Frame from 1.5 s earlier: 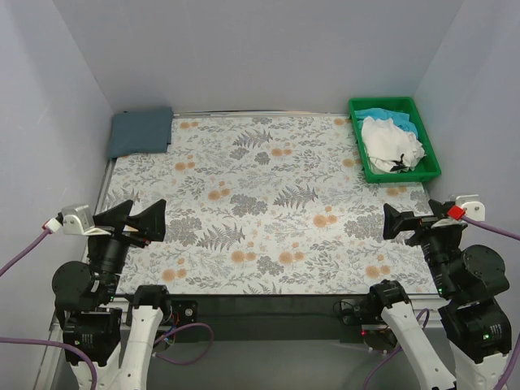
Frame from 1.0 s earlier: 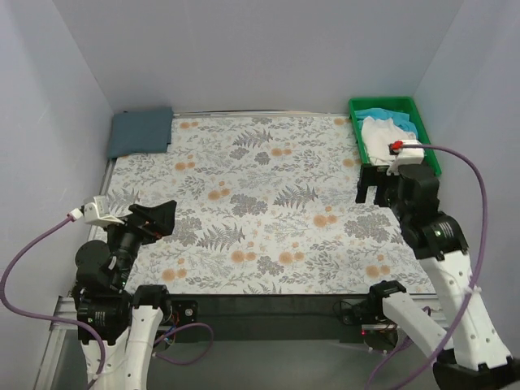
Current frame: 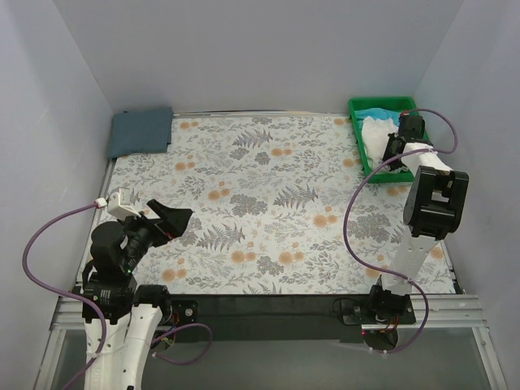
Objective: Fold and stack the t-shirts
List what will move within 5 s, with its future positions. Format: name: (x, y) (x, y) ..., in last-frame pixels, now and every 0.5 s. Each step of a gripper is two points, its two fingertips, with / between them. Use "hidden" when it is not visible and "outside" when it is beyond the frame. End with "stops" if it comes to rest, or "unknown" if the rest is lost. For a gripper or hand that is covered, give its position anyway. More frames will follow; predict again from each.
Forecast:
white t-shirt: (390, 145) (346, 142) (303, 139) (278, 185) (266, 221) (266, 221) (263, 213) (260, 205) (257, 199) (259, 204) (258, 203)
robot's left gripper: (169, 218)/(191, 209) (165, 217)/(188, 208) (164, 215)/(186, 205) (170, 213)/(191, 201) (193, 230)/(210, 215) (212, 253)/(232, 239) (215, 263)/(242, 253) (220, 253)/(226, 251) (201, 185)/(204, 184) (193, 222)/(196, 221) (194, 225)/(197, 224)
robot's right gripper: (387, 163)/(390, 164) (393, 134)/(394, 135) (323, 90)/(324, 89) (298, 127)/(300, 126) (313, 196)/(333, 193) (302, 223)/(319, 217) (292, 233)/(307, 225) (302, 223)/(303, 223) (316, 199)/(317, 199) (313, 243)/(328, 242) (274, 192)/(288, 187)

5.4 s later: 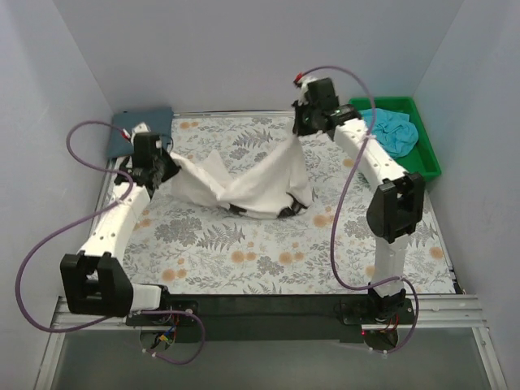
white t-shirt: (250, 184) (240, 116) (249, 165) (252, 196) (250, 199) (258, 198) (258, 205) (257, 214) (256, 223) stops
robot's left gripper: (174, 169)/(177, 167) (141, 104)/(144, 102) (166, 222)/(175, 214) (161, 208)/(181, 191) (187, 199)/(204, 187) (190, 182)/(206, 171) (187, 192)/(200, 184) (175, 233)/(187, 223) (177, 192)/(189, 183) (178, 192)/(186, 187) (165, 213)/(176, 206)
robot's right gripper: (293, 132)/(294, 132) (352, 101)/(353, 101) (345, 217)/(363, 221) (326, 219)/(341, 220) (319, 209)/(333, 210) (342, 190)/(356, 193) (329, 199)/(343, 202) (334, 236)/(350, 241) (332, 210)/(346, 213) (325, 204)/(338, 206) (324, 204)/(337, 206)

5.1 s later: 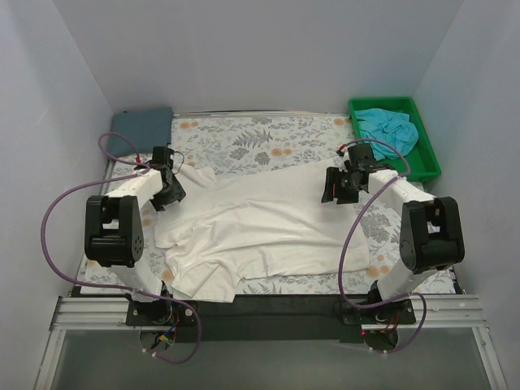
white t-shirt: (258, 225) (258, 225) (258, 225) (259, 221) (259, 216) (260, 210) (260, 205) (260, 197) (260, 193) stops
robot's left gripper: (164, 209)/(178, 201) (195, 173)/(201, 170) (205, 172)/(210, 170) (221, 154)/(229, 153) (197, 154)/(213, 149) (180, 202)/(196, 197) (181, 192)/(196, 185) (188, 169)/(201, 162) (188, 159)/(203, 151) (179, 172)/(199, 161) (190, 212)/(204, 204)
robot's right gripper: (322, 201)/(336, 202) (316, 200)/(329, 200) (316, 200)/(329, 200) (317, 199)/(331, 199) (320, 191)/(334, 191) (313, 192)/(326, 192) (314, 185)/(327, 185) (327, 164)/(340, 166) (329, 154)/(344, 155) (333, 180)/(349, 182) (332, 211)/(346, 213)

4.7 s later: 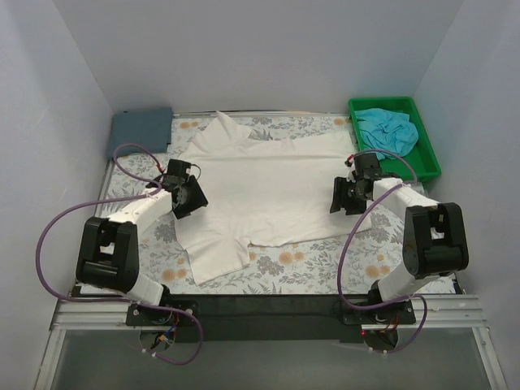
robot's left gripper: (190, 213)/(205, 205) (187, 205)/(203, 197) (176, 194)/(195, 183) (174, 220)/(193, 209) (174, 219)/(193, 209) (173, 218)/(192, 207) (172, 223)/(190, 210) (179, 238)/(194, 226) (190, 230)/(204, 220) (196, 253)/(208, 244) (186, 271)/(199, 261)
robot's right gripper: (332, 211)/(345, 213) (330, 204)/(344, 206) (341, 199)/(356, 201) (350, 207)/(362, 208) (361, 211)/(362, 211) (367, 235)/(368, 236) (365, 240)/(376, 246) (341, 229)/(353, 232) (282, 224)/(291, 221) (289, 226)/(299, 223) (306, 227)/(316, 225)

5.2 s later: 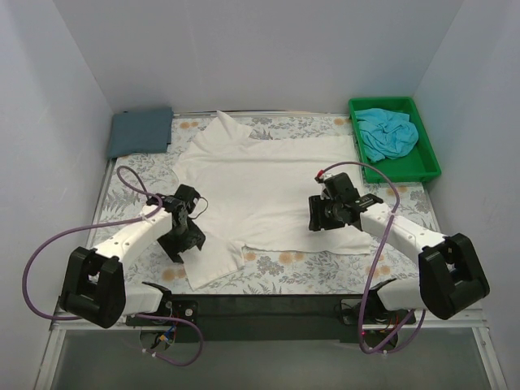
robot's left gripper: (182, 261)/(198, 249) (167, 240)/(180, 228) (169, 239)/(180, 231) (172, 237)/(174, 235) (171, 237)/(174, 235) (172, 232)/(175, 231) (173, 232)/(175, 230) (172, 228)/(175, 226) (171, 229)/(174, 227) (173, 227)/(176, 225) (175, 225)/(178, 223)
robot's right gripper: (311, 227)/(323, 225) (345, 223)/(358, 225) (356, 232)/(369, 236) (361, 239)/(374, 244) (360, 249)/(372, 255) (360, 249)/(370, 254) (360, 251)/(370, 256) (365, 254)/(366, 255) (367, 255)/(370, 256) (362, 259)/(371, 263) (365, 257)/(373, 262)

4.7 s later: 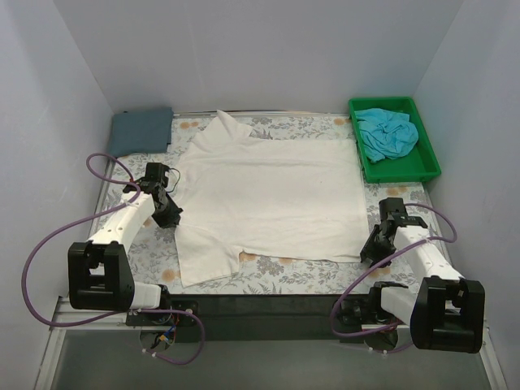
white t-shirt: (265, 201) (265, 201) (266, 201) (265, 199) (263, 195) (262, 191) (262, 188) (262, 185) stops
robot's left gripper: (174, 225)/(177, 223) (176, 224)/(179, 222) (177, 226)/(179, 224) (171, 227)/(173, 225) (166, 226)/(169, 224) (170, 214)/(173, 212) (173, 206)/(175, 204) (175, 205)/(177, 203) (176, 203)/(178, 201) (177, 200)/(179, 198) (176, 195)/(179, 193)
robot's right gripper: (363, 260)/(371, 265) (366, 254)/(373, 260) (368, 257)/(369, 258) (373, 255)/(374, 256) (375, 244)/(376, 244) (371, 225)/(372, 226) (370, 208)/(371, 209) (367, 203)/(368, 203) stops

